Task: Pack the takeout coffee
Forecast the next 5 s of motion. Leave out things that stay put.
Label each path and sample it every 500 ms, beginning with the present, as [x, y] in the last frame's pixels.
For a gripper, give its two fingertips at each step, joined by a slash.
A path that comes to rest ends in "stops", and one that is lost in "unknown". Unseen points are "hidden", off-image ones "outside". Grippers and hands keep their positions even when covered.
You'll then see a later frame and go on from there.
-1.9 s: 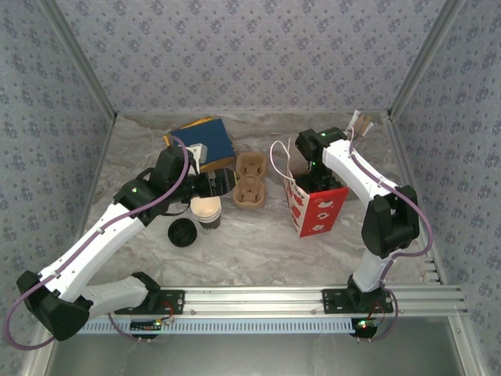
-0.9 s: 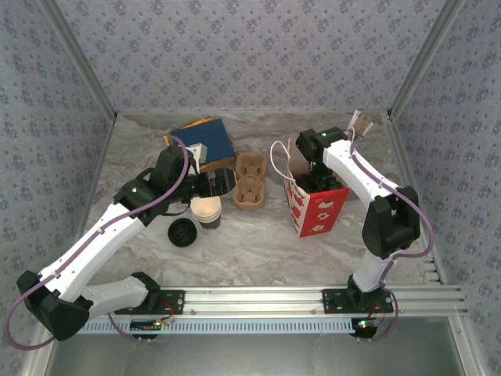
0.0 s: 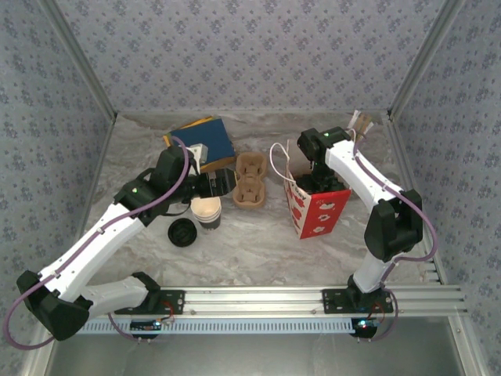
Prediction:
robot's left gripper: [207, 183]/[233, 179] [207, 183]/[233, 179] [207, 183]/[233, 179] [207, 183]/[233, 179] [213, 176]/[238, 173] [215, 175]/[240, 173] [215, 175]/[240, 173] [213, 175]/[239, 172] [216, 177]/[241, 175] [222, 178]/[247, 177] [230, 176]/[255, 176]

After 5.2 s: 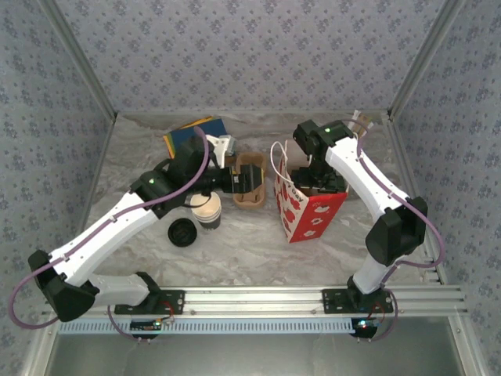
robot's left gripper: [236, 175]/[261, 175] [257, 168]/[282, 170] [268, 174]/[294, 178] [266, 180]/[293, 184] [265, 183]/[291, 187] [265, 183]/[291, 187] [265, 183]/[291, 187] [265, 180]/[292, 184] [261, 172]/[288, 177] [256, 170]/[283, 175] [254, 173]/[281, 177]
robot's right gripper: [298, 196]/[330, 198] [298, 197]/[330, 198] [298, 197]/[329, 199] [298, 197]/[329, 199] [297, 196]/[329, 198] [297, 194]/[329, 196] [297, 194]/[329, 196] [297, 194]/[329, 196] [296, 190]/[328, 192] [298, 187]/[326, 190] [300, 185]/[324, 187]

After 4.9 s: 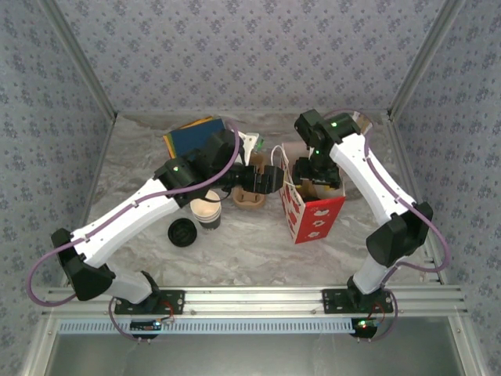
robot's left gripper: [254, 173]/[281, 178] [245, 171]/[273, 175] [209, 162]/[240, 162] [173, 168]/[205, 163] [192, 163]/[222, 158] [215, 152]/[245, 151] [227, 147]/[257, 149] stops
robot's right gripper: [300, 186]/[324, 188] [303, 179]/[327, 181] [318, 164]/[348, 168] [359, 175]/[392, 191] [367, 174]/[390, 191] [358, 141]/[370, 149] [341, 135]/[350, 139] [341, 139]/[348, 143] stops

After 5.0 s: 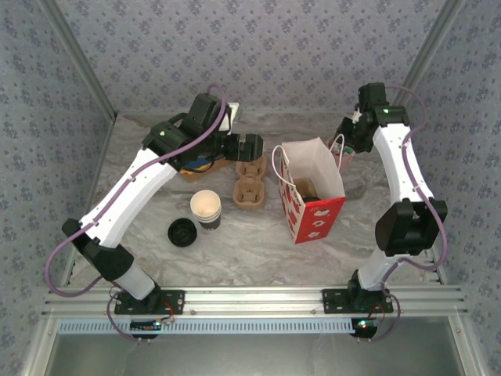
green straw: [347, 150] [347, 150] [347, 150] [347, 150] [347, 150] [346, 144] [350, 125] [362, 106] [342, 130] [330, 154] [320, 172]
robot's left gripper: [228, 146]/[258, 148] [228, 146]/[258, 148] [228, 146]/[258, 148] [228, 146]/[258, 148] [233, 145]/[263, 147] [233, 145]/[263, 147] [230, 143]/[260, 145] [226, 145]/[255, 147] [223, 146]/[252, 148] [218, 149]/[247, 151] [208, 154]/[238, 156]
robot's right gripper: [339, 140]/[348, 144] [342, 142]/[348, 145] [342, 144]/[346, 145] [346, 141]/[351, 143] [348, 142]/[348, 142] [350, 136]/[350, 136] [363, 125]/[363, 125] [377, 120]/[377, 120] [368, 151]/[368, 151] [357, 182]/[357, 182] [333, 171]/[333, 171]

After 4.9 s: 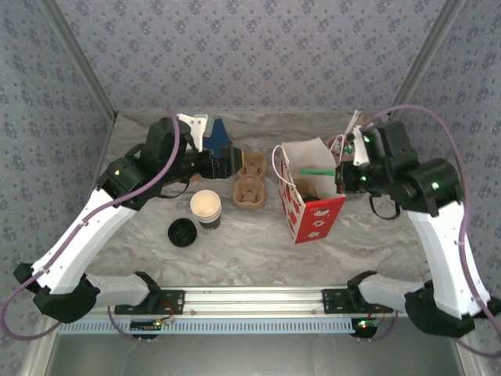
robot's left gripper: [210, 153]/[240, 155] [203, 156]/[233, 158] [198, 158]/[229, 160] [194, 158]/[225, 159] [174, 180]/[205, 175] [153, 202]/[184, 193] [150, 203]/[181, 193] [155, 179]/[180, 169] [177, 145]/[197, 141] [192, 146]/[212, 145] [198, 150]/[204, 150]
robot's right gripper: [339, 175]/[339, 175] [317, 166]/[317, 166] [297, 166]/[309, 163] [297, 155]/[320, 151] [277, 147]/[310, 140] [235, 156]/[267, 141] [227, 167]/[257, 150] [231, 162]/[261, 147] [236, 157]/[267, 143] stops

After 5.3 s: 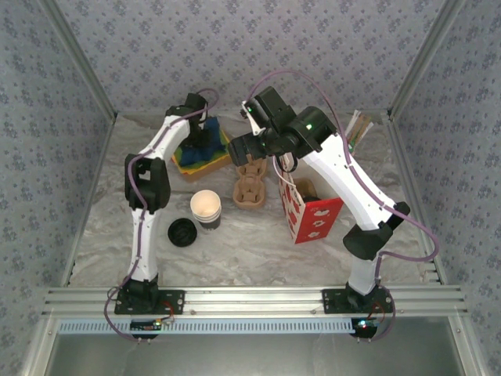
blue napkin: [200, 143] [199, 125] [199, 127] [228, 119] [257, 112] [299, 112] [324, 129] [324, 149] [323, 157] [323, 162] [319, 181]
robot's left gripper: [199, 147]/[200, 147] [195, 129]/[196, 129] [194, 130]/[195, 130] [200, 126]/[200, 126] [230, 109]/[230, 109] [294, 114]/[295, 115] [327, 135]/[327, 135] [318, 152]/[318, 153] [312, 158]/[316, 160] [301, 152]/[321, 161] [300, 130]/[326, 141]
robot's right gripper: [238, 153]/[269, 141] [240, 152]/[271, 141] [242, 152]/[274, 140] [249, 146]/[282, 135] [291, 144]/[329, 137] [345, 166]/[383, 166] [353, 172]/[392, 174] [349, 172]/[388, 174] [348, 171]/[387, 172] [346, 169]/[385, 171] [344, 166]/[382, 170]

